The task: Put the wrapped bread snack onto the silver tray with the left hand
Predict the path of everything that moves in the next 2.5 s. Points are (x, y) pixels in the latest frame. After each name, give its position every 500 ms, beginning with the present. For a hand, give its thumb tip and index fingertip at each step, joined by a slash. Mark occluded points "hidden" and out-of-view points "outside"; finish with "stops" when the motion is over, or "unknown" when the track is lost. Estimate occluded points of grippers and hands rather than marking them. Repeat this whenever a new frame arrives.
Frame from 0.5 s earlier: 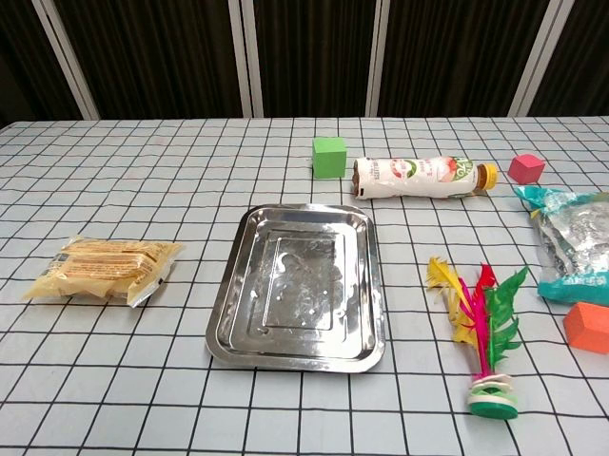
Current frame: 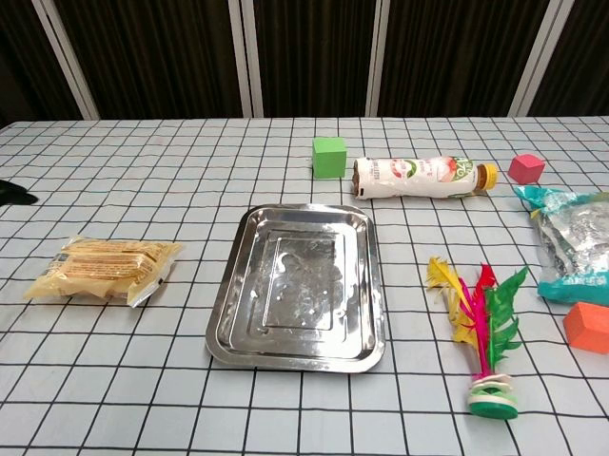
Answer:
wrapped bread snack: (106, 271) (106, 271) (118, 237) (157, 188) (259, 201) (314, 251)
left robot hand: (0, 285)/(37, 199) (93, 311)/(142, 215) (124, 268)/(145, 198) (169, 225)/(186, 143) (256, 238)/(284, 152) (297, 287)/(340, 197)

